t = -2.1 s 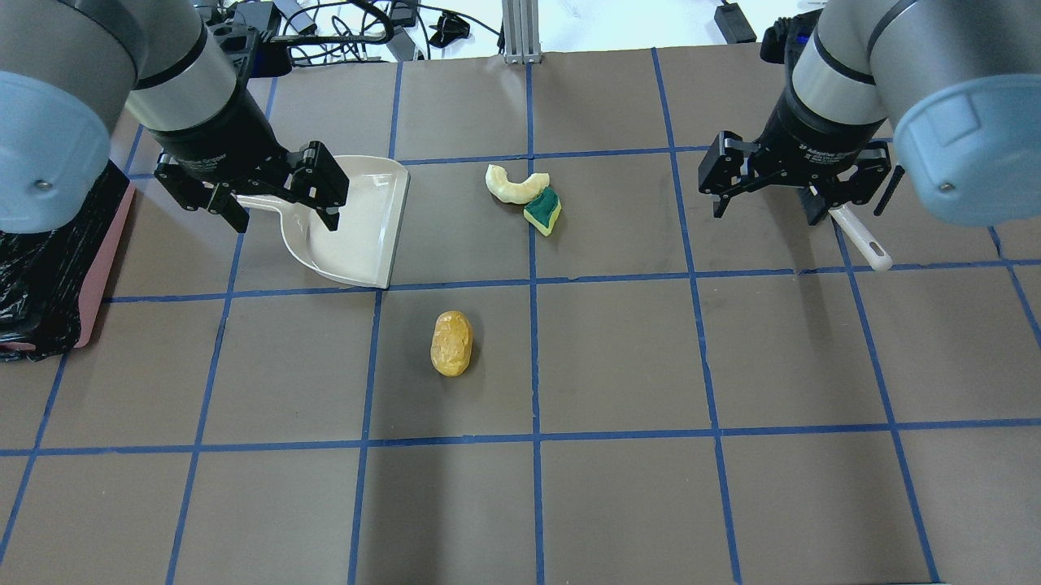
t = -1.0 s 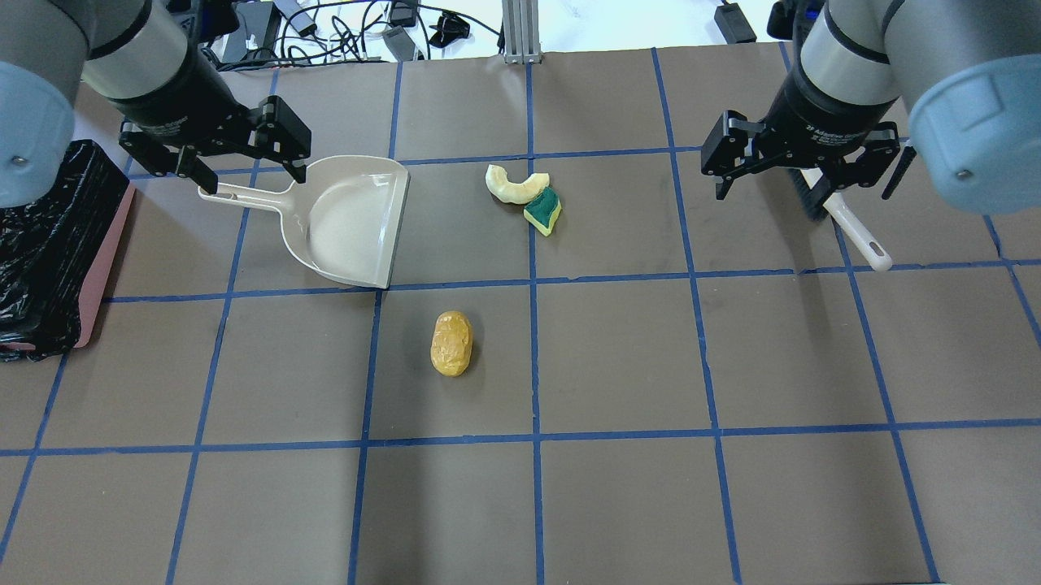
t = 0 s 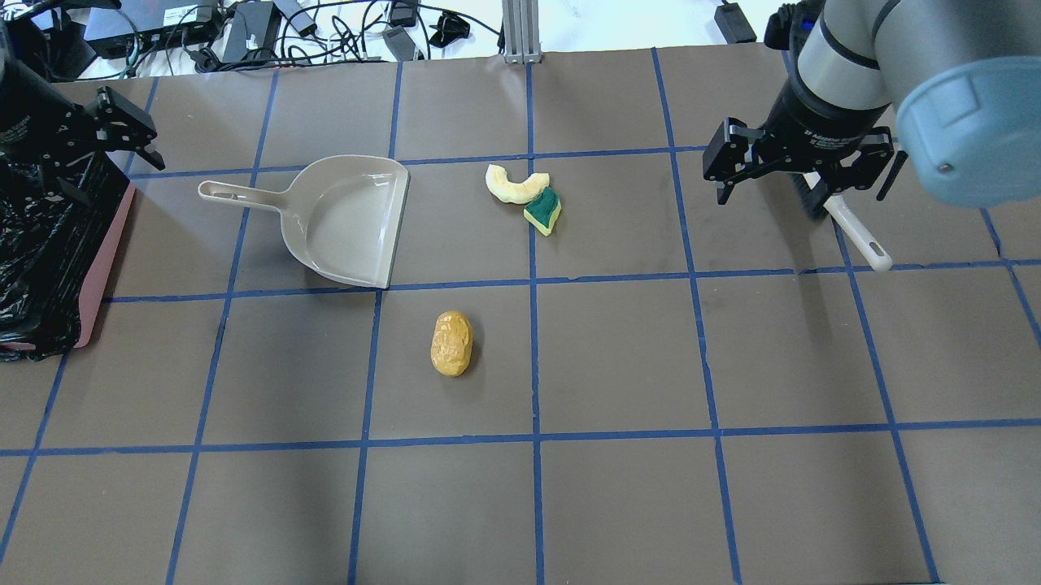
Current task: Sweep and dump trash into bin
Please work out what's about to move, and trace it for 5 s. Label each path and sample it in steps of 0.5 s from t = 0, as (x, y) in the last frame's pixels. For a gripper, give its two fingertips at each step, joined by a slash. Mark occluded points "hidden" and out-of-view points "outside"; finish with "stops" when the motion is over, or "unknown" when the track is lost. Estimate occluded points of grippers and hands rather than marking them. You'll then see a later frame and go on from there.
beige dustpan: (316, 221) (316, 221) (316, 221) (316, 221) (316, 221) (316, 221) (315, 221) (315, 218) (314, 216) (322, 210) (344, 195)
robot's left gripper: (94, 202)/(163, 166) (108, 199)/(156, 147) (172, 202)/(185, 147) (197, 185)/(204, 135) (212, 201)/(227, 159) (218, 194)/(232, 149) (229, 208)/(242, 164) (231, 227)/(245, 184) (230, 222)/(238, 200) (237, 202)/(242, 186) (268, 178)/(272, 161)
robot's right gripper: (723, 198)/(808, 204) (759, 193)/(836, 190) (799, 188)/(868, 176) (830, 200)/(891, 184) (835, 224)/(890, 209) (835, 234)/(885, 218) (835, 249)/(882, 235) (835, 249)/(880, 238) (837, 249)/(875, 241) (847, 245)/(866, 241) (849, 245)/(865, 242)

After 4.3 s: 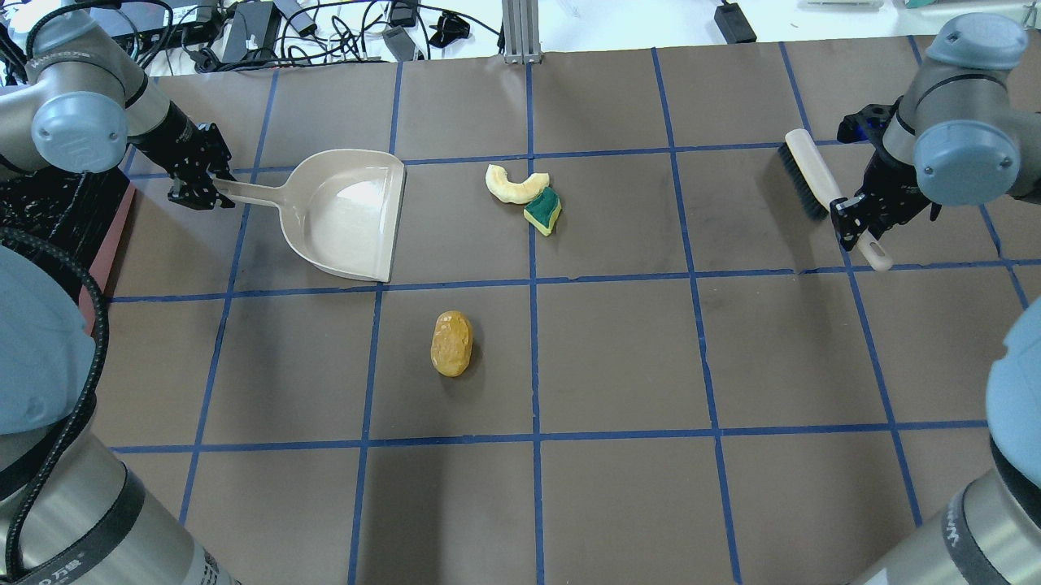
beige dustpan: (314, 215) (337, 200) (359, 186) (377, 181) (390, 186) (403, 192) (411, 195) (422, 198) (430, 201) stops
white hand brush with dark bristles: (834, 198) (825, 194) (816, 189) (779, 188) (712, 192) (644, 195) (603, 203) (558, 211) (523, 214) (515, 211) (535, 208)
pale yellow curved food piece: (517, 185) (517, 185) (517, 185) (517, 185) (517, 185) (517, 185) (523, 188) (511, 186) (491, 184) stops
green and yellow sponge: (543, 211) (543, 211) (543, 211) (543, 211) (543, 211) (543, 211) (544, 214) hidden hidden (441, 184) (440, 186)
robot's left gripper: (233, 209)/(238, 192) (255, 187)/(259, 170) (287, 172)/(290, 154) (306, 174)/(309, 157) (325, 186)/(328, 169) (333, 192)/(336, 176) (341, 195)/(344, 179) (351, 195)/(354, 178) (360, 200)/(363, 184) stops
robot's right gripper: (845, 247)/(867, 243) (848, 246)/(864, 243) (847, 238)/(864, 235) (785, 235)/(802, 232) (701, 239)/(718, 238) (639, 242)/(655, 243) (592, 248)/(608, 249) (549, 263)/(566, 264) (508, 261)/(525, 263) (502, 259)/(519, 261) (520, 257)/(538, 258)

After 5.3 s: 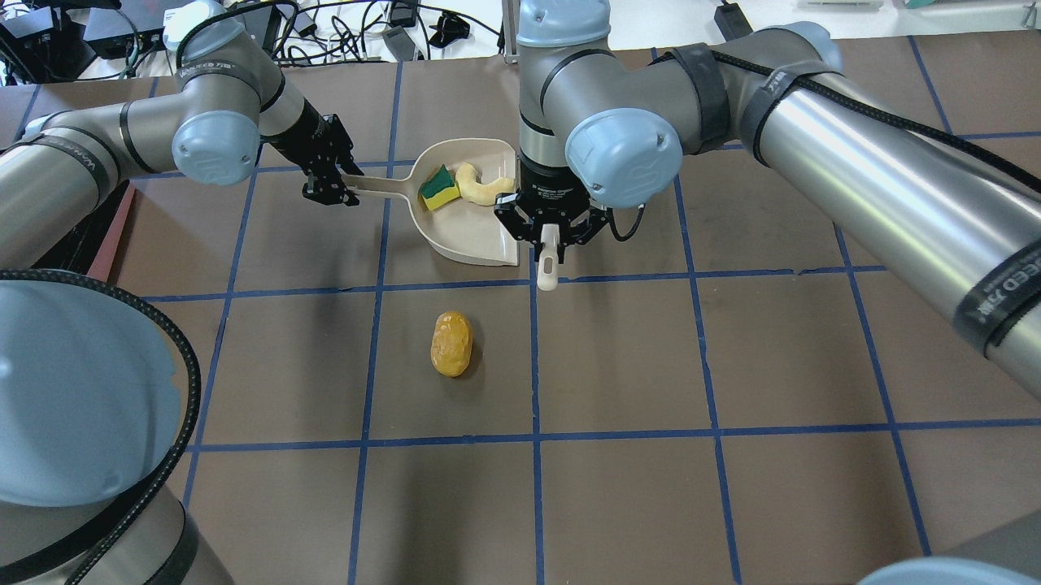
beige dustpan: (431, 201) (414, 193) (396, 184) (363, 208) (326, 242) (318, 281) (316, 320) (323, 335) (336, 333) (349, 332) (359, 330)
white hand brush with dark bristles: (551, 206) (571, 247) (591, 288) (592, 316) (586, 340) (571, 356) (554, 370) (519, 377) (472, 380) (426, 383) (409, 369)
pale yellow curved food piece: (485, 185) (469, 177) (454, 169) (421, 193) (381, 226) (375, 263) (375, 301) hidden hidden hidden hidden
green and yellow sponge: (439, 188) (424, 181) (409, 173) (374, 195) (334, 228) (326, 265) (324, 303) (328, 320) (336, 323) (343, 325) hidden
robot's left gripper: (356, 204)/(360, 179) (354, 197)/(357, 180) (332, 184)/(334, 167) (262, 183)/(265, 165) (235, 226)/(241, 209) (207, 284)/(214, 266) (213, 323)/(220, 303) (235, 310)/(240, 290) (252, 311)/(256, 291) (259, 337)/(264, 317) (271, 335)/(277, 315)
robot's right gripper: (541, 259)/(559, 261) (563, 283)/(583, 284) (578, 335)/(599, 337) (579, 367)/(599, 369) (573, 385)/(593, 387) (566, 391)/(585, 395) (549, 407)/(570, 411) (504, 423)/(523, 426) (455, 436)/(474, 440) (402, 437)/(421, 441) (376, 422)/(395, 427)

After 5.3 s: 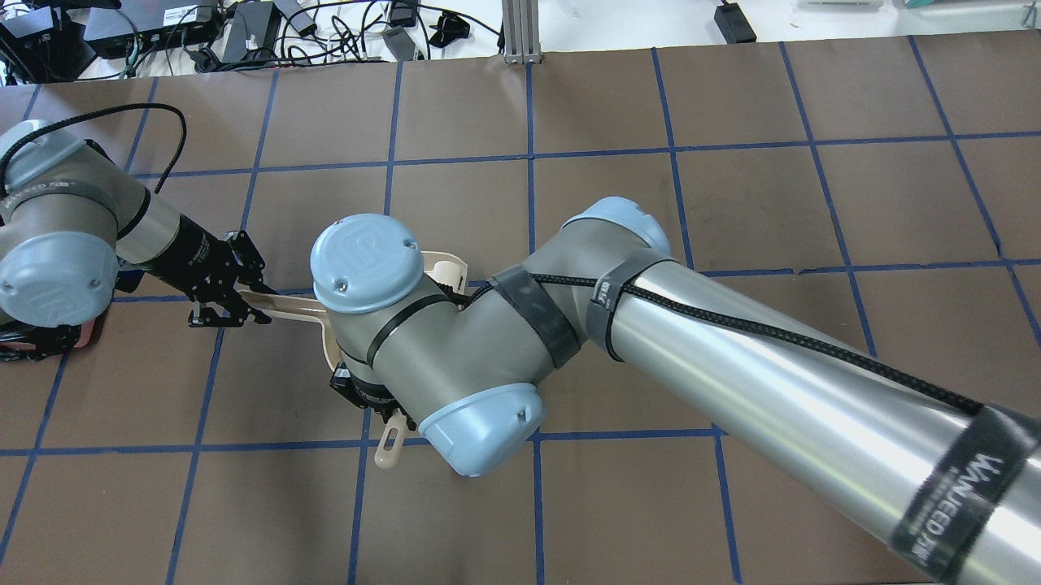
beige dustpan: (359, 320) (348, 295) (296, 240) (225, 206) (134, 180) (60, 179) (13, 178) (5, 177) (2, 177) hidden hidden
white hand brush with dark bristles: (418, 362) (460, 339) (545, 263) (657, 205) (765, 188) (803, 183) (823, 195) (831, 208) (834, 202) (833, 205) (828, 214)
pale yellow curved food piece: hidden hidden (330, 201) (273, 182) (186, 157) (105, 156) (34, 156) (5, 150) hidden hidden (37, 234)
green and yellow sponge: hidden (350, 289) (303, 240) (232, 208) (142, 183) (57, 182) hidden hidden hidden hidden hidden
orange-yellow potato: hidden (363, 320) (318, 271) (248, 237) (157, 211) (74, 211) (11, 213) hidden hidden hidden hidden
robot's left gripper: (271, 323)/(277, 303) (259, 293)/(266, 273) (206, 246)/(211, 226) (132, 222)/(137, 202) (36, 200)/(42, 181) outside outside outside outside outside outside
robot's right gripper: (392, 419)/(412, 424) (441, 400)/(462, 404) (522, 319)/(542, 322) (662, 253)/(682, 253) (778, 237)/(798, 234) (814, 230)/(833, 228) (828, 241)/(845, 240) (836, 258)/(853, 256) (844, 252)/(861, 250) (842, 255)/(859, 253) (837, 265)/(854, 263)

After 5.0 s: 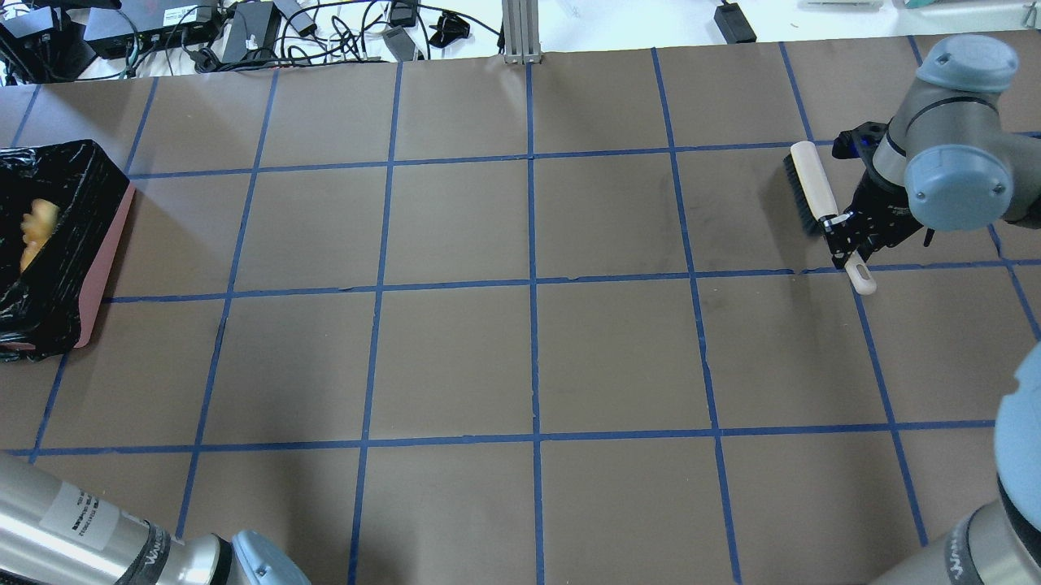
beige dustpan: hidden hidden (2, 154) (8, 168) (52, 187) (117, 212) (221, 213) (288, 204) (308, 197) (314, 206) (317, 214)
pale yellow curved food piece: (37, 234) (24, 258) (10, 282) (7, 288) (7, 288) (7, 288) (7, 288) hidden hidden hidden hidden
robot's left gripper: outside outside outside outside outside outside (119, 174)/(131, 158) (195, 173)/(204, 157) (224, 180)/(229, 165) (228, 195)/(234, 179) (233, 205)/(239, 188)
robot's right gripper: (838, 264)/(855, 262) (841, 254)/(858, 252) (837, 260)/(855, 259) (838, 259)/(855, 257) (829, 256)/(867, 253) (831, 235)/(889, 230) (837, 209)/(905, 203) (834, 185)/(907, 180) (812, 193)/(891, 189) (759, 205)/(838, 201) (741, 192)/(822, 193)

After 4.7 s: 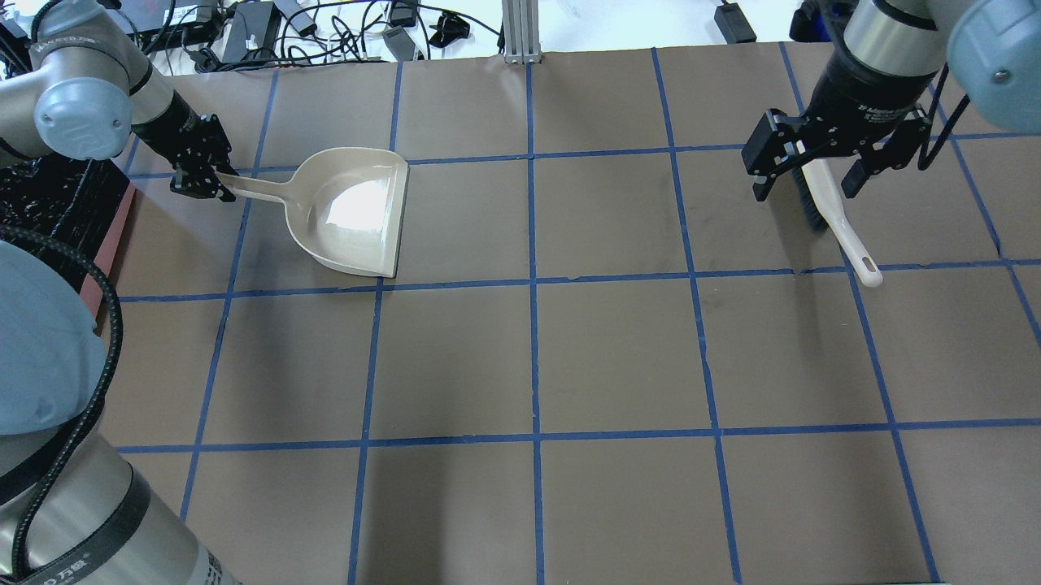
robot's left gripper: (232, 201)/(237, 185) (232, 207)/(237, 191) (231, 209)/(237, 190) (217, 208)/(227, 171) (174, 166)/(187, 114) (131, 140)/(166, 84) (116, 121)/(177, 75) (139, 124)/(221, 102) (156, 175)/(244, 170) (196, 215)/(281, 218) (210, 222)/(294, 227)
robot's right gripper: (758, 197)/(839, 194) (721, 195)/(803, 198) (718, 199)/(801, 202) (705, 203)/(788, 209) (691, 181)/(774, 191) (699, 187)/(782, 196) stops

